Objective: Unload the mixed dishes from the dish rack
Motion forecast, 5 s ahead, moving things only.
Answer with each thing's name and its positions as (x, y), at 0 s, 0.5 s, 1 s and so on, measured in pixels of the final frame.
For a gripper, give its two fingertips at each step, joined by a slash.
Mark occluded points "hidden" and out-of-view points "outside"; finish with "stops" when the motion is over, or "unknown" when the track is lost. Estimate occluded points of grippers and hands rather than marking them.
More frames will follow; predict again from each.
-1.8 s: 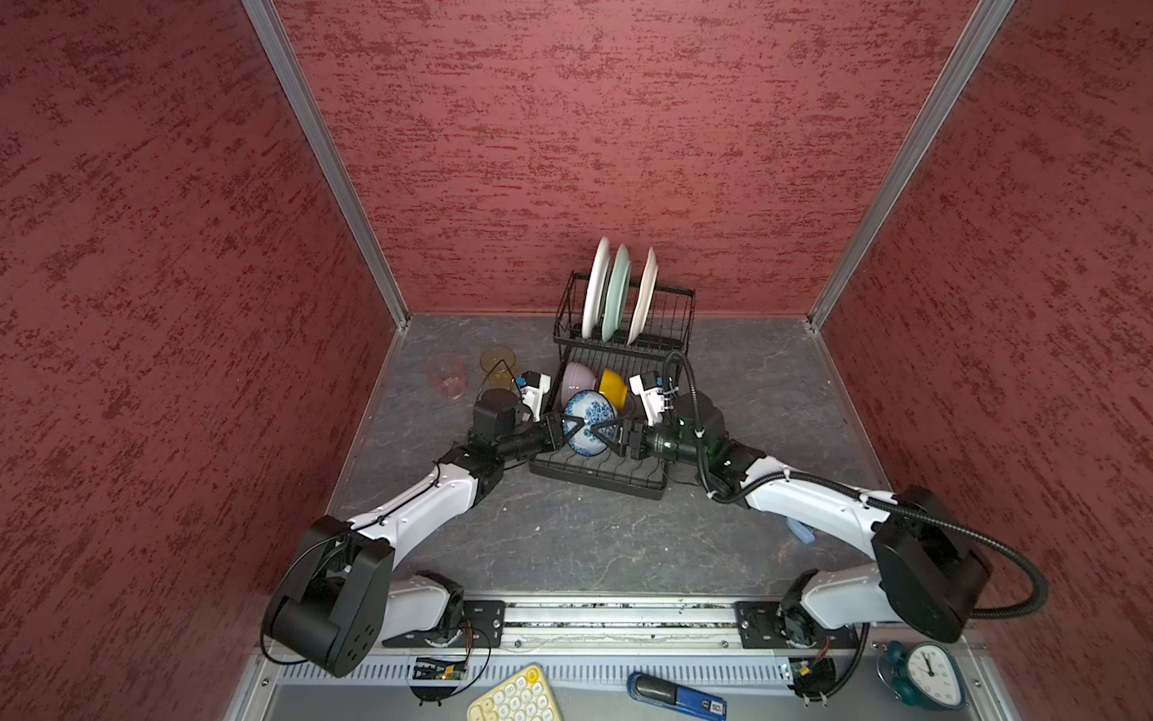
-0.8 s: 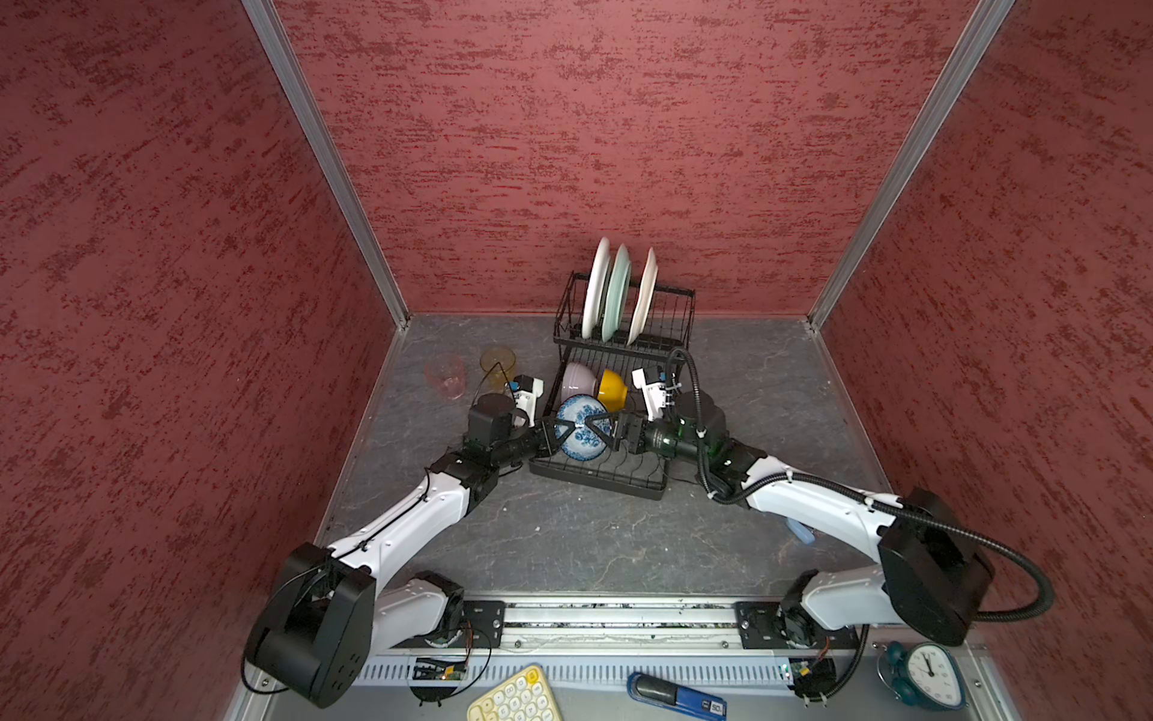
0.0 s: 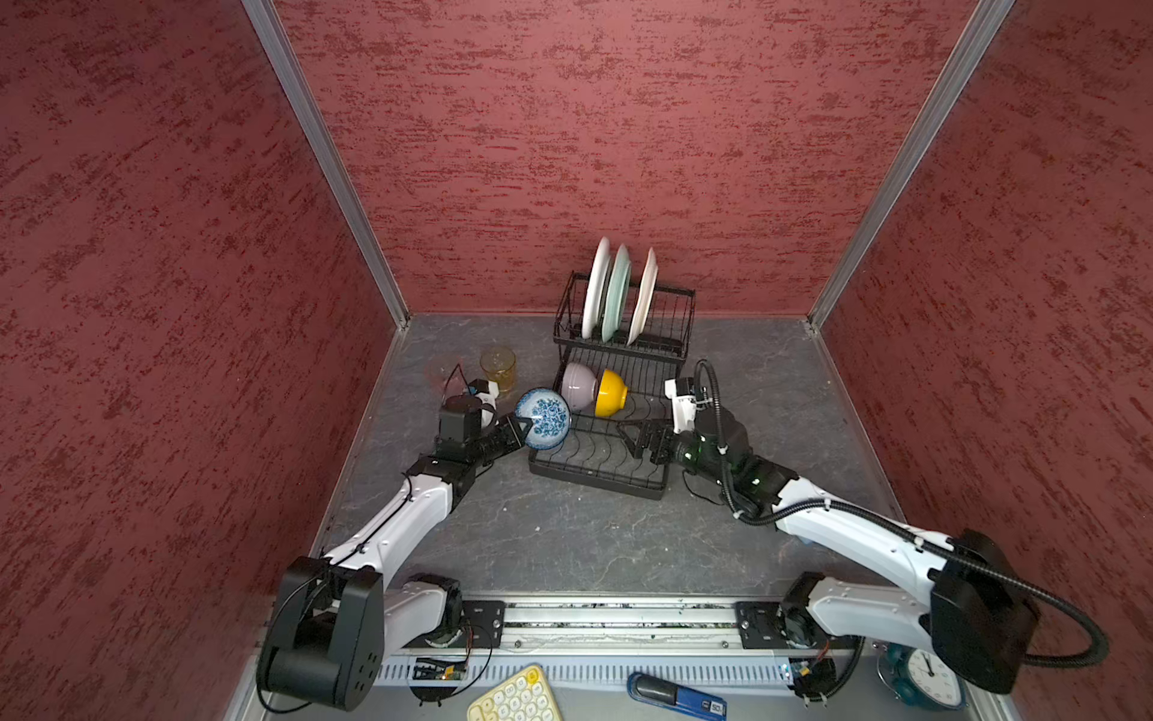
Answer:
blue and white patterned bowl: (542, 418) (515, 421) (491, 432) (479, 437) (472, 433) stops
robot's left gripper: (529, 423)/(532, 422) (498, 429)/(500, 428) (475, 444)/(477, 443) (460, 454)/(463, 452) (454, 452)/(457, 449) (457, 449)/(460, 446) (452, 452)/(464, 440) (447, 459)/(479, 430) (444, 445)/(479, 417) (455, 431)/(492, 407) (460, 428)/(498, 407)
robot's right gripper: (616, 425)/(648, 424) (629, 432)/(661, 430) (632, 438)/(665, 437) (634, 439)/(667, 439) (635, 439)/(668, 439) (636, 443)/(670, 444) (635, 445)/(669, 445) (636, 448)/(670, 449) (635, 449)/(669, 451) (628, 445)/(663, 447) (612, 434)/(647, 435)

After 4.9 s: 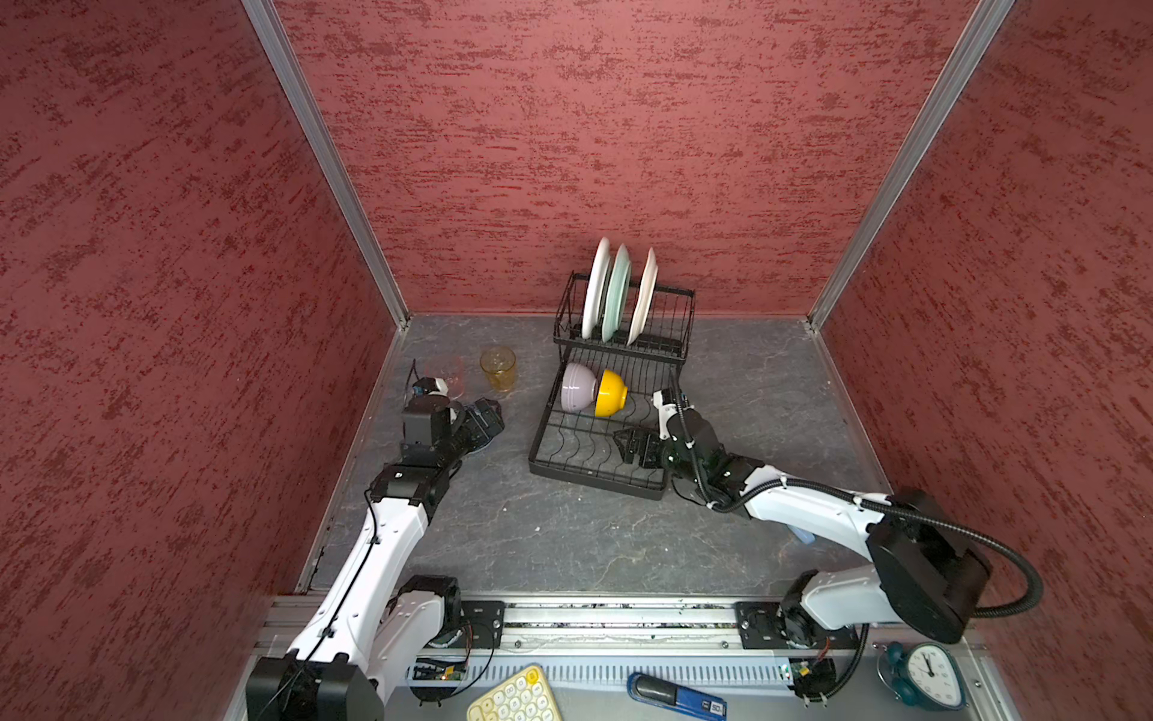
robot's right gripper: (614, 435)/(649, 437) (604, 431)/(639, 432) (601, 426)/(636, 427) (598, 413)/(633, 414) (596, 410)/(632, 410) (593, 408)/(628, 409) (590, 403)/(625, 402) (597, 403)/(626, 402) (601, 400)/(627, 398) (606, 400)/(632, 398) (616, 407)/(642, 406)

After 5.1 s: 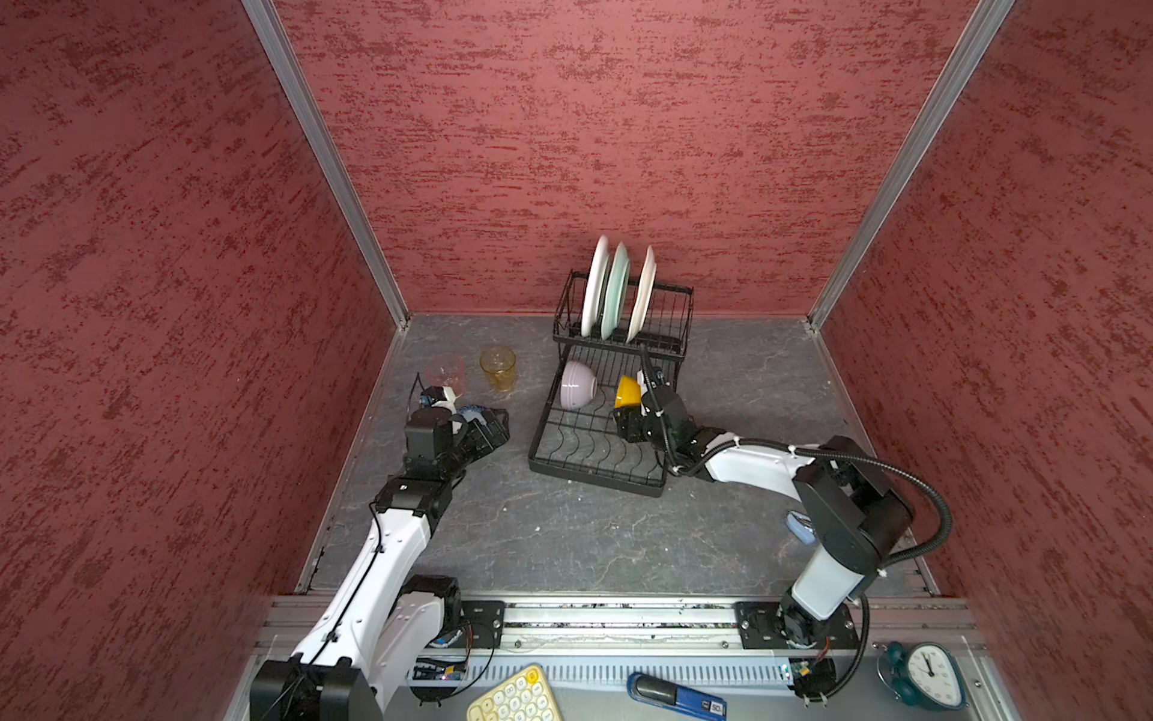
yellow bowl: (629, 400) (627, 411) (617, 412) (607, 411) (600, 408) (597, 409) (595, 411) (593, 413) stops
robot's left gripper: (470, 432)/(506, 413) (484, 432)/(519, 415) (492, 432)/(528, 416) (510, 433)/(548, 420) (530, 431)/(568, 420) (549, 429)/(587, 419) (565, 421)/(583, 417) (576, 416)/(578, 415) stops
robot's right gripper: (617, 410)/(644, 409) (617, 421)/(642, 419) (608, 423)/(631, 421) (605, 423)/(624, 421) (601, 419)/(617, 418) stops

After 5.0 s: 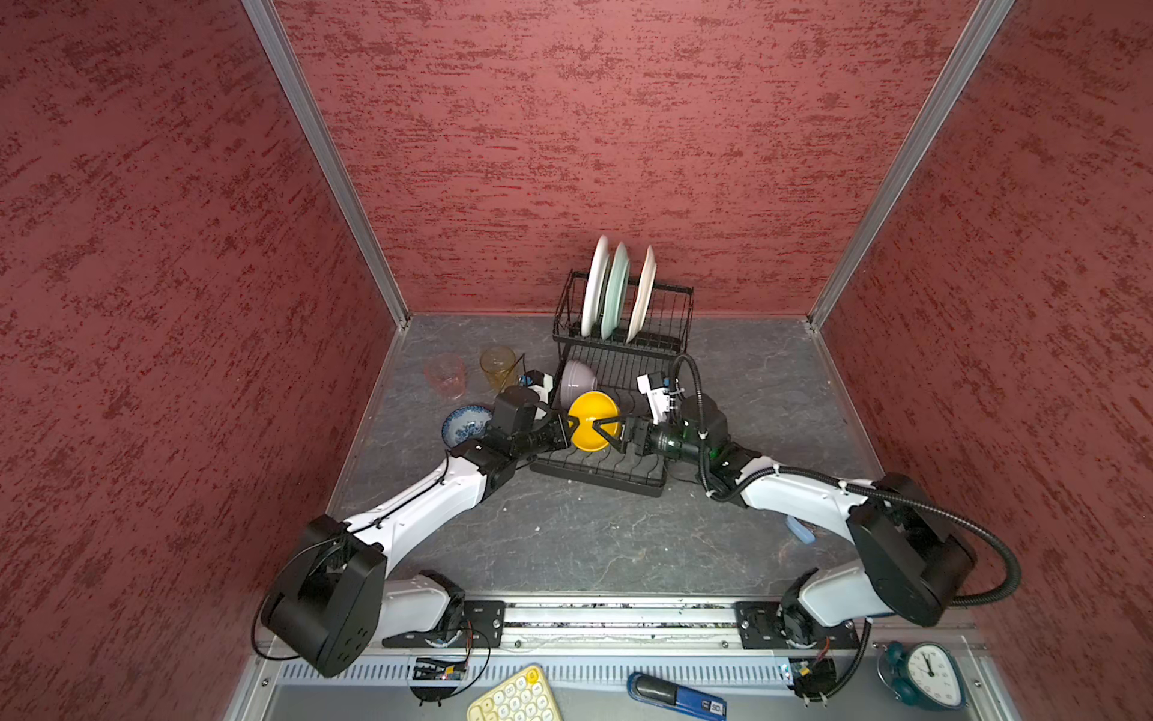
yellow bowl: (594, 420) (575, 418) (531, 415) (503, 418) (486, 426) (473, 429) stops
robot's left gripper: (575, 422)/(578, 422) (557, 419)/(560, 419) (512, 421)/(515, 420) (483, 430)/(485, 429) (468, 440)/(470, 438) (456, 448)/(459, 446) (444, 447)/(447, 445) (445, 441)/(450, 437) (429, 440)/(465, 412) (450, 430)/(488, 408) (471, 428)/(510, 410)
robot's right gripper: (595, 423)/(616, 422) (599, 422)/(623, 421) (605, 422)/(631, 419) (611, 427)/(638, 424) (616, 431)/(643, 429) (618, 434)/(645, 432) (619, 433)/(646, 431) (621, 432)/(648, 431) (622, 434)/(649, 433) (625, 434)/(655, 436) (614, 418)/(645, 421)

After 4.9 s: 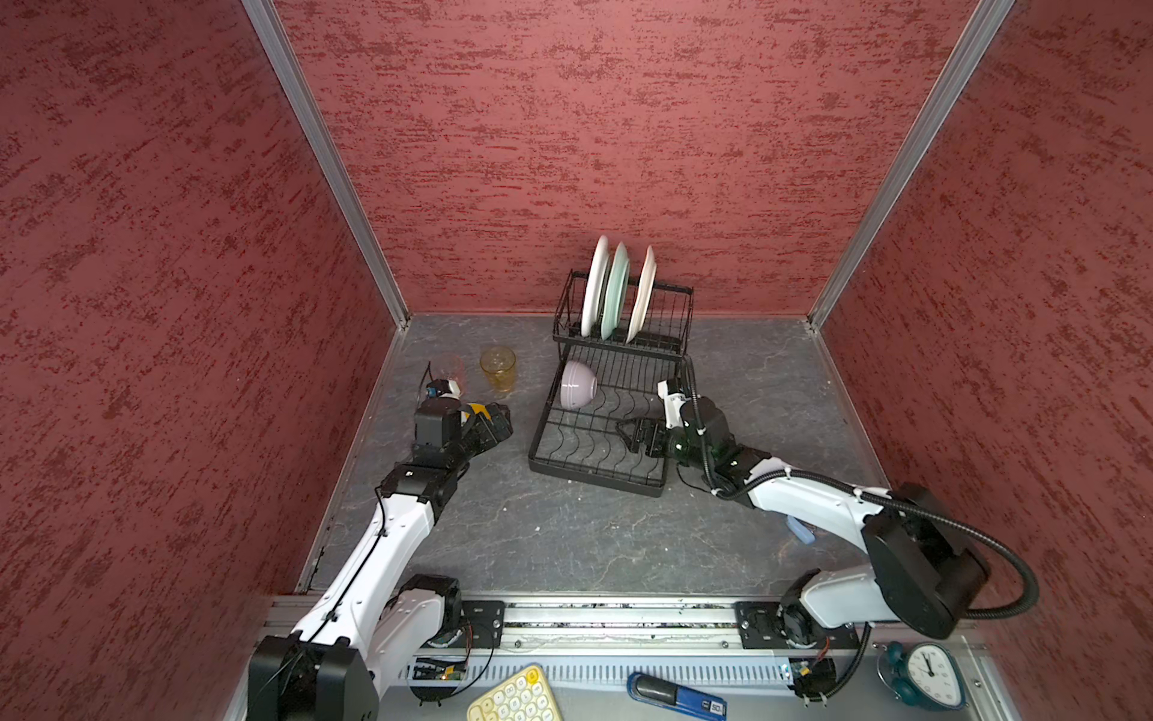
lilac bowl: (576, 384) (576, 384) (576, 384) (576, 384) (576, 384) (577, 384) (578, 383) (580, 382) (585, 384) (593, 387) (597, 396)
robot's right gripper: (618, 424)/(649, 427) (597, 408)/(628, 411) (575, 400)/(607, 401) (568, 396)/(605, 394) (563, 394)/(600, 391) (558, 389)/(596, 385) (565, 387)/(597, 384) (568, 387)/(597, 384) (571, 389)/(600, 385) (577, 391)/(607, 388) (585, 404)/(615, 402)

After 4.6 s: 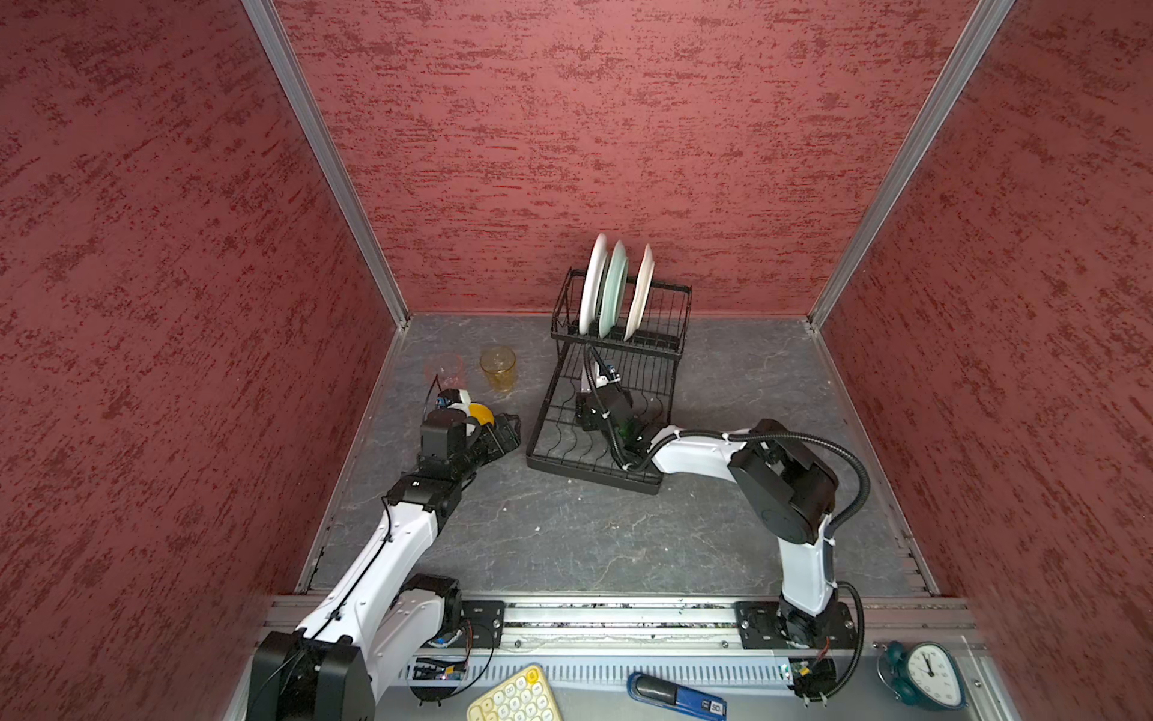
lilac bowl: (594, 388) (598, 398) (592, 403) (584, 408) (581, 411) (580, 417) (570, 419) (545, 418) (521, 416) (472, 420) (467, 420)
robot's left gripper: (483, 436)/(519, 420) (488, 436)/(523, 420) (514, 432)/(547, 421) (546, 427)/(570, 418) (559, 425)/(571, 420) (567, 421)/(568, 421) (565, 428)/(567, 427) (550, 430)/(552, 429) (503, 428)/(506, 426) (449, 434)/(452, 432) (440, 433)/(443, 432)
robot's right gripper: (580, 394)/(610, 391) (585, 405)/(614, 403) (587, 410)/(613, 409) (582, 414)/(604, 413) (584, 415)/(603, 414) (582, 419)/(601, 417) (581, 412)/(607, 412) (587, 416)/(616, 417) (595, 427)/(624, 427) (600, 427)/(631, 427) (608, 424)/(639, 423)

